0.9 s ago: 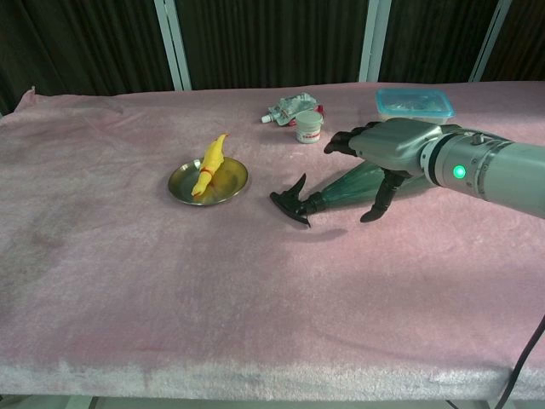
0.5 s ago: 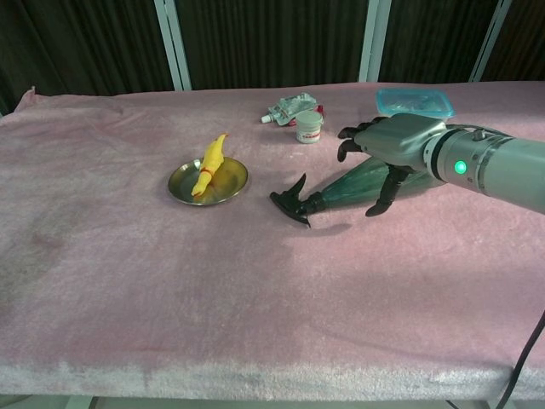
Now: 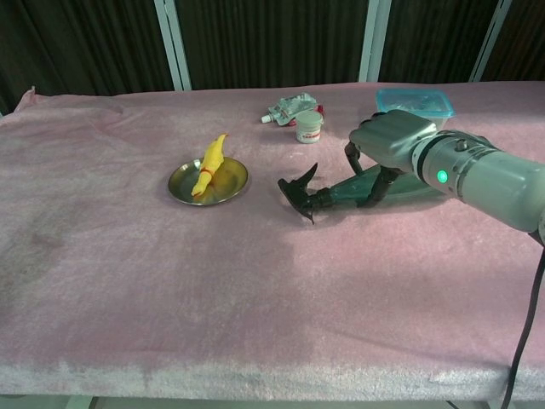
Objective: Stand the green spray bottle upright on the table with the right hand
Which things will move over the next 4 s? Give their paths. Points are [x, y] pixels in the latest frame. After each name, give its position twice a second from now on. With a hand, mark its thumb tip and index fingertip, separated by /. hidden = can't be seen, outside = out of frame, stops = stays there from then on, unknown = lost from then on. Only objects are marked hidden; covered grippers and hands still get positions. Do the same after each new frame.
green spray bottle: [375, 186] [381, 148] [373, 115] [386, 119] [389, 129] [398, 126] [408, 124] stops
right robot hand: [359, 204]/[360, 174] [347, 158]/[352, 127] [369, 82]/[382, 62] [388, 69]/[404, 53] [385, 87]/[405, 66] [388, 99]/[409, 64] [414, 102]/[428, 52] [466, 111]/[449, 44] outside

